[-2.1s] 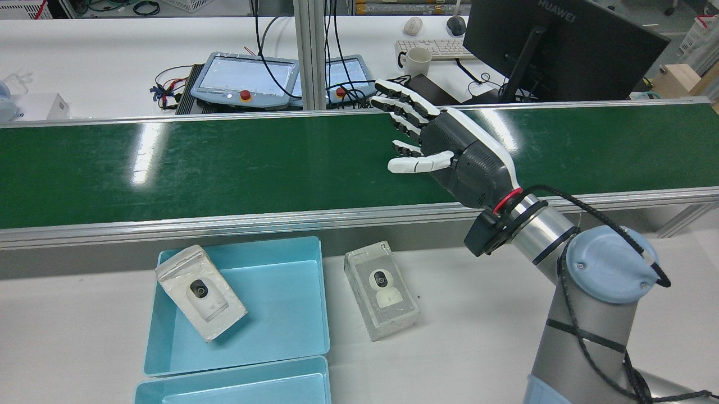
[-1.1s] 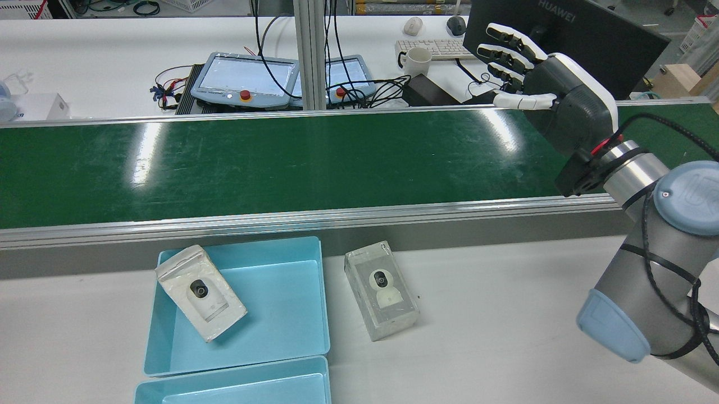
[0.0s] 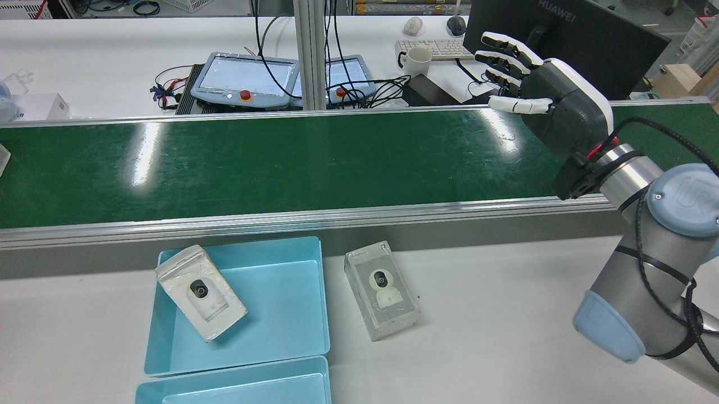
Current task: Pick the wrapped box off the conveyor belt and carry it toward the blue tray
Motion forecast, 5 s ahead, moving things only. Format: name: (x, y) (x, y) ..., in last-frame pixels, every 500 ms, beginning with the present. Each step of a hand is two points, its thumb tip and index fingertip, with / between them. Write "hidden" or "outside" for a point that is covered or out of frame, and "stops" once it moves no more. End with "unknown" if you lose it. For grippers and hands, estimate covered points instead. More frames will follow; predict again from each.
plastic-wrapped white box: (2, 158) (10, 159) (18, 151) (27, 143) (41, 138) (59, 136) (78, 135) (99, 134) (123, 133) (143, 131) (165, 130)
five-fingered robot hand: (491, 102)/(483, 37) (491, 103)/(484, 38) (491, 105)/(483, 41) (486, 112)/(479, 43) (486, 111)/(488, 35) (486, 113)/(490, 36) (486, 116)/(488, 40) (485, 118)/(488, 44) (484, 116)/(486, 47) (497, 103)/(482, 54) (489, 104)/(485, 52)

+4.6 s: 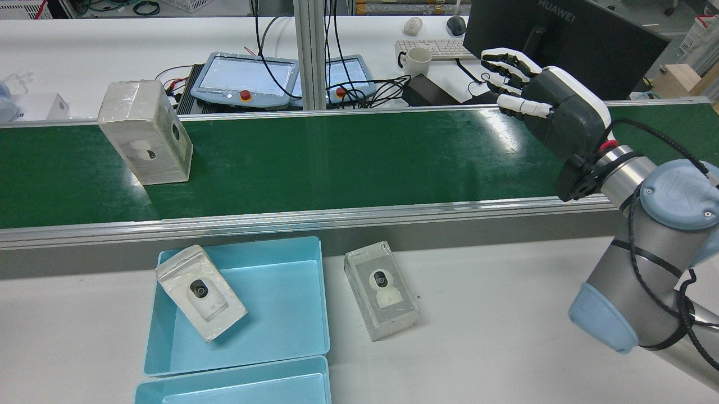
plastic-wrapped white box: (146, 131) (168, 130) (190, 130) (212, 129) (234, 128) (256, 127) (277, 126) (299, 125) (321, 123) (345, 123) (361, 122)
five-fingered robot hand: (499, 101)/(482, 55) (488, 104)/(485, 52) (485, 111)/(481, 54) (481, 117)/(478, 58) (478, 122)/(477, 61) (476, 124)/(473, 66) (471, 122)/(466, 68) (468, 102)/(457, 63) (456, 119)/(458, 54) (458, 112)/(463, 40) (443, 112)/(449, 42)

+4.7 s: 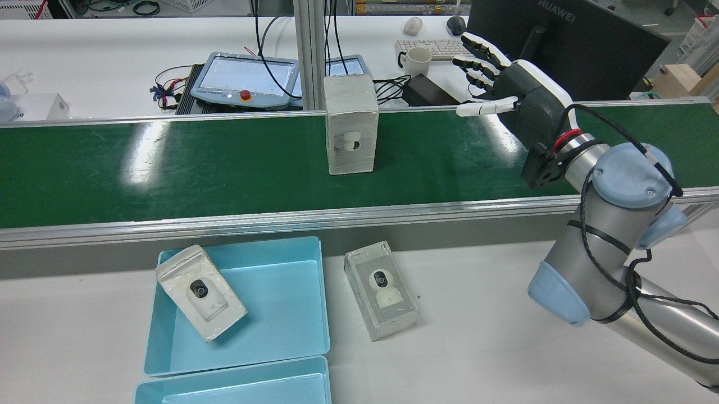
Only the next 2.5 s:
plastic-wrapped white box: (352, 122) (366, 121) (380, 121) (382, 127) (364, 145) (345, 163)
five-fingered robot hand: (457, 110)/(463, 37) (436, 113)/(442, 44) (416, 116)/(420, 52) (393, 124)/(398, 61) (368, 143)/(375, 76) (343, 161)/(352, 90)

